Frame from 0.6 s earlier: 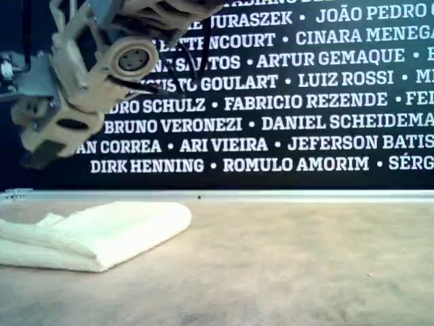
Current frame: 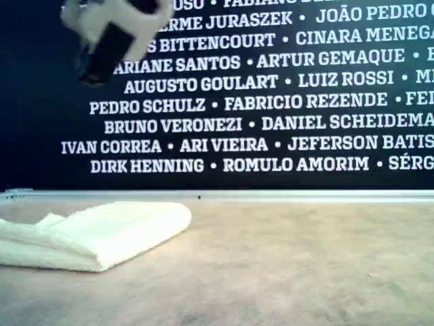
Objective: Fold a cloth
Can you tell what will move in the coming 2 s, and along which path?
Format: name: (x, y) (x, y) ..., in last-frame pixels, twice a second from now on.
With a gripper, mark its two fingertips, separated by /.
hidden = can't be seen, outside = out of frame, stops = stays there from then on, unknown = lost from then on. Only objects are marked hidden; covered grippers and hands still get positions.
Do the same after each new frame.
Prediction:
beige robot gripper with black fingertips: (81, 79)/(94, 84) (306, 46)/(317, 53) (353, 26)/(363, 30) outside outside

